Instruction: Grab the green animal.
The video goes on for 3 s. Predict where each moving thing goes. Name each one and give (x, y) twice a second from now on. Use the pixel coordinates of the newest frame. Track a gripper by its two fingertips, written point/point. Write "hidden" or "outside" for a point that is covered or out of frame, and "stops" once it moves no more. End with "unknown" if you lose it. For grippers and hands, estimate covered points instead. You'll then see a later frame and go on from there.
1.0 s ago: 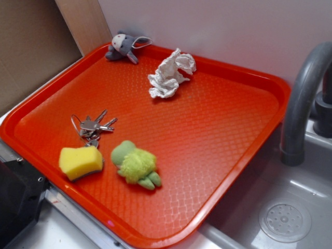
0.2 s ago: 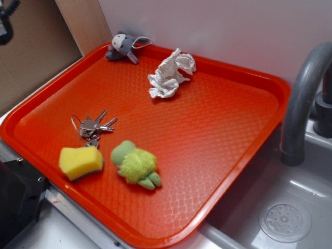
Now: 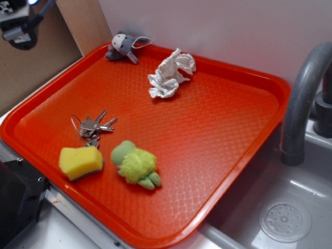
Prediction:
green plush turtle: (136, 164) (136, 164) (136, 164) (136, 164) (140, 165) (111, 122) (72, 51)
black robot gripper: (23, 47)/(30, 36) (69, 93)/(91, 76) (116, 140)/(152, 115) (121, 172)/(159, 158) (129, 182)/(161, 172) (102, 140)/(129, 126) (64, 72)/(86, 52)

